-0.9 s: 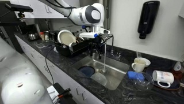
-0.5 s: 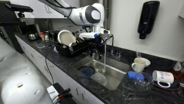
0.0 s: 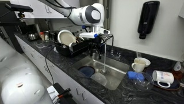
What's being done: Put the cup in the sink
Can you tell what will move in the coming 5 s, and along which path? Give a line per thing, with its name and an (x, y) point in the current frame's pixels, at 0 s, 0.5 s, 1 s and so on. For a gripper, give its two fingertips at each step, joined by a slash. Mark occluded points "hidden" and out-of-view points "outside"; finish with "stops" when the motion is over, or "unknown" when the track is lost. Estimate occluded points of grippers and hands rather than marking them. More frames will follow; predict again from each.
cream mug: (139, 65) (139, 65) (139, 65) (139, 65) (139, 65) (139, 65) (139, 65) (139, 66) (137, 65) (133, 63) (123, 63)
black two-finger gripper: (91, 56)/(100, 59) (94, 55)/(102, 60) (106, 55)/(114, 59) (118, 55)/(125, 60) (127, 59)/(133, 64) (130, 63)/(136, 68) (131, 64)/(136, 68) (132, 65)/(135, 68) (132, 66)/(133, 67) (127, 64)/(128, 64) (118, 65)/(119, 65)

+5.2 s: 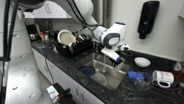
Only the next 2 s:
cream mug: (118, 64) (112, 71) (112, 77) (114, 80) (114, 80)
black two-finger gripper: (113, 66)/(114, 67) (108, 72)/(109, 73) (108, 78)/(109, 78) (108, 80)/(111, 81) (105, 78)/(111, 82)

